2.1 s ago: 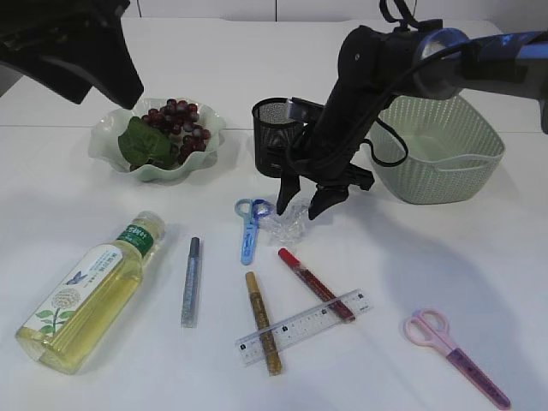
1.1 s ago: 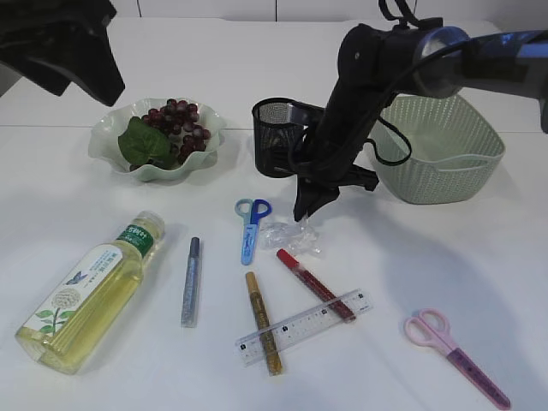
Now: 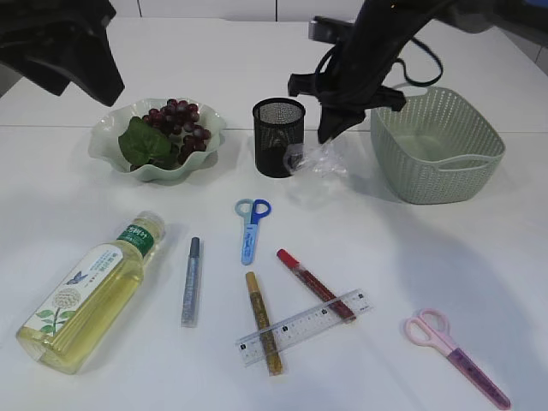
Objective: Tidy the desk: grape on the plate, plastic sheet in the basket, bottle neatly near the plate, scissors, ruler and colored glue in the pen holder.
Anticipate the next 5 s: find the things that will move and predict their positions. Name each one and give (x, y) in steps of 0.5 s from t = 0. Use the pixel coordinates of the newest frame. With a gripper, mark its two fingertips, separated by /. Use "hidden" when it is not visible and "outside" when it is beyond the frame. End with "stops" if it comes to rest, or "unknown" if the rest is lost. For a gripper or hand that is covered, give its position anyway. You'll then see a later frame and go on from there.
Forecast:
crumpled clear plastic sheet: (315, 161) (404, 121) (445, 107) (424, 132) (414, 135) stops
robot's left gripper: (69, 84)/(114, 92) (70, 84)/(114, 92) (75, 90)/(118, 98) (75, 90)/(118, 98) (74, 90)/(117, 98) (51, 95)/(101, 108) (51, 159)/(96, 166) (79, 220)/(119, 229) (88, 255)/(127, 264) (91, 268)/(130, 278) (93, 279)/(131, 289)
robot's right gripper: (323, 137)/(325, 137) (423, 85)/(424, 85) (450, 83)/(451, 83) (435, 90)/(461, 92) (432, 92)/(462, 93) (455, 89)/(488, 91) (490, 81)/(528, 85) (501, 96)/(539, 100) stops

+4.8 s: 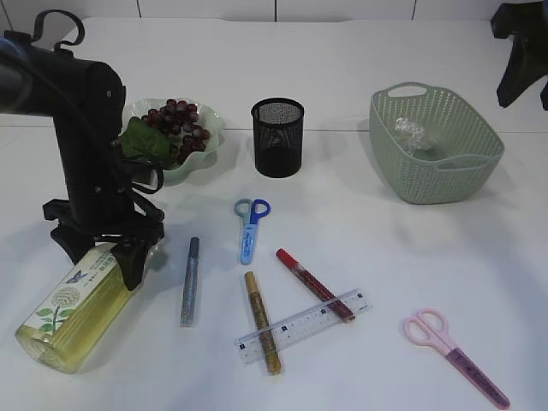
bottle of yellow tea: (90, 294) (89, 292) (90, 291) (64, 285) (19, 218) (3, 201) (4, 167) (20, 139) (59, 142) (90, 149) (97, 167)
robot's left gripper: (92, 275)/(131, 285) (96, 280)/(129, 289) (98, 278)/(131, 286) (74, 271)/(109, 278) (1, 203)/(42, 206) outside outside outside/(13, 95) (55, 114)/(91, 114) (81, 137)/(115, 138) (89, 159)/(122, 160)
robot's right gripper: (501, 97)/(539, 101) (501, 97)/(539, 101) (502, 98)/(541, 101) (508, 98)/(546, 100) (509, 98)/(546, 100) (510, 98)/outside (518, 99)/outside (518, 99)/outside (528, 99)/outside (537, 98)/outside (540, 98)/outside

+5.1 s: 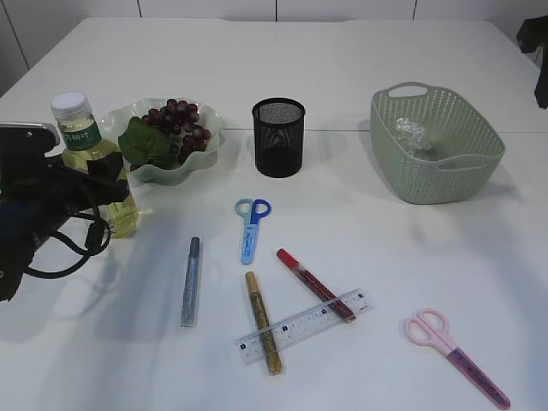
robot's left gripper: (90, 159)/(122, 160) (92, 158)/(124, 159) (87, 158)/(129, 159) (82, 143)/(125, 145) (62, 94)/(108, 94) (53, 50)/(101, 53) (40, 50)/(89, 54) outside/(42, 72) outside outside outside
robot's right gripper: (540, 98)/outside (540, 98)/outside (540, 98)/outside (540, 98)/outside (540, 98)/outside (540, 98)/outside (540, 98)/outside (539, 98)/outside (538, 98)/outside (513, 98)/outside (504, 98)/(543, 101)

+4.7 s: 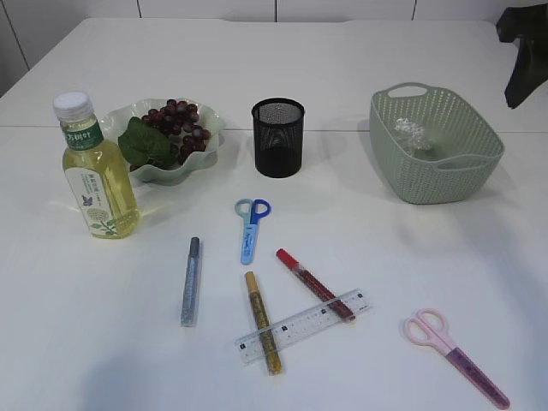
robot's right gripper: (510, 98)/outside (507, 97)/(546, 100) outside (537, 251)/outside (529, 295)/outside (516, 313)/outside (465, 328)/(493, 313) (458, 332)/(488, 315) (460, 345)/(490, 327) (454, 360)/(485, 344) (450, 366)/(480, 351)

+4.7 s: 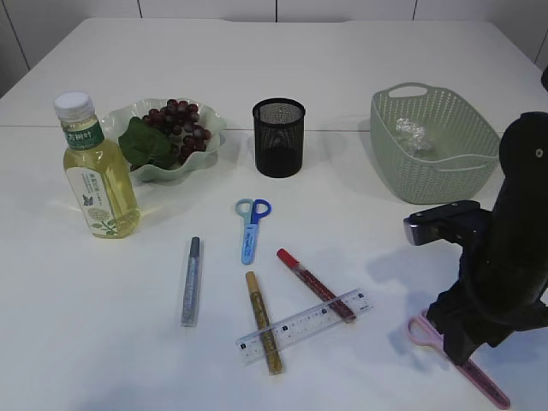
robot's right gripper: (454, 358)/(484, 341) (447, 371)/(476, 355) (452, 372)/(480, 353) (452, 373)/(480, 355) (451, 371)/(478, 353) (447, 362)/(474, 343) (446, 359)/(473, 341) (445, 353)/(474, 337) (448, 351)/(482, 340) (449, 358)/(485, 350) (449, 361)/(485, 353)

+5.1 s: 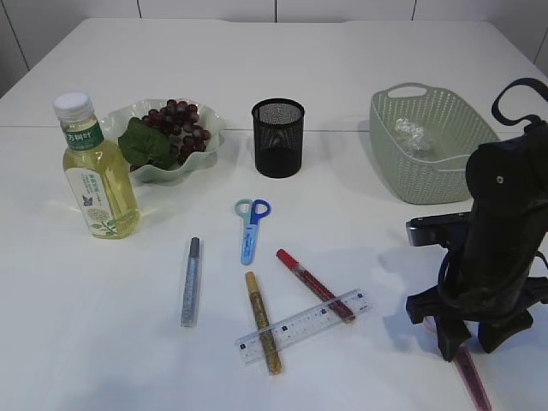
pink scissors: (458, 352) (457, 352) (456, 352) (454, 352) (454, 352) (454, 353) (457, 355) (461, 357) (465, 358) (464, 351) (453, 333)
robot's right gripper: (449, 361)/(485, 353) (446, 362)/(478, 356) (449, 362)/(471, 358) (450, 361)/(470, 358) (451, 361)/(470, 357) (451, 361)/(470, 357) (452, 362)/(470, 358) (459, 366)/(477, 361) (460, 365)/(478, 359) (457, 353)/(475, 348) (445, 339)/(462, 334)

